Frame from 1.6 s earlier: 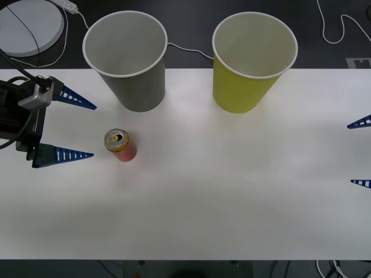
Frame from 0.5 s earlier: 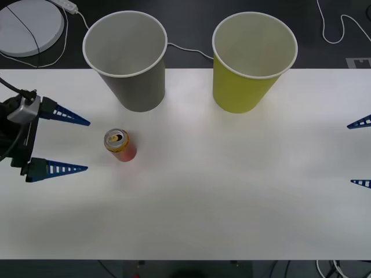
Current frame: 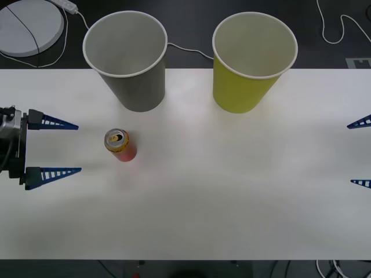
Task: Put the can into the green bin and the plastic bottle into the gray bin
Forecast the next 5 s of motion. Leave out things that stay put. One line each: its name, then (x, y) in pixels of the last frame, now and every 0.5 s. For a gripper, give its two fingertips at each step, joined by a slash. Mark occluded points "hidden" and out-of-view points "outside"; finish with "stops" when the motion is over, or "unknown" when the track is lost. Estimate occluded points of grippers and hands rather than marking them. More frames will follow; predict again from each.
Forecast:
red and gold soda can: (121, 145) (121, 145) (121, 145) (121, 145) (121, 145) (121, 145) (121, 145) (122, 146) (122, 145) (107, 141) (86, 135)
robot's left gripper: (80, 169)/(78, 130) (85, 175)/(79, 139) (94, 178)/(84, 144) (102, 176)/(89, 145) (116, 171)/(100, 142) (128, 164)/(111, 137) (140, 158)/(122, 132) (139, 151)/(128, 136) (137, 145)/(132, 139) (121, 147)/(117, 140) (102, 139)/(99, 132)

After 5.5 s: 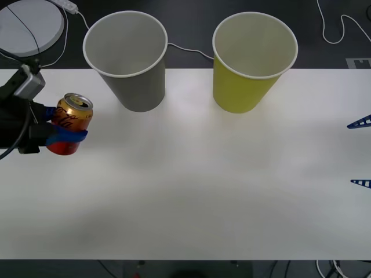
red and gold soda can: (70, 124) (63, 105) (107, 74) (157, 43) (226, 19) (281, 0) (275, 0) (269, 0) (261, 25) (251, 71) (247, 86)
robot's left gripper: (87, 129)/(82, 122) (79, 115)/(76, 106) (118, 81)/(116, 73) (169, 58)/(166, 49) (239, 23)/(233, 15) (297, 2)/outside (276, 6)/outside (275, 5)/outside (289, 11)/outside (262, 10)/outside (192, 19)/outside

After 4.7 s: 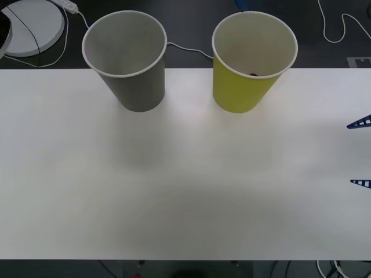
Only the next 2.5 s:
robot's left gripper: (242, 7)/outside (169, 27)/outside (109, 50)/(100, 17) (66, 99)/(67, 54) (43, 142)/(49, 93) (27, 162)/(38, 111)

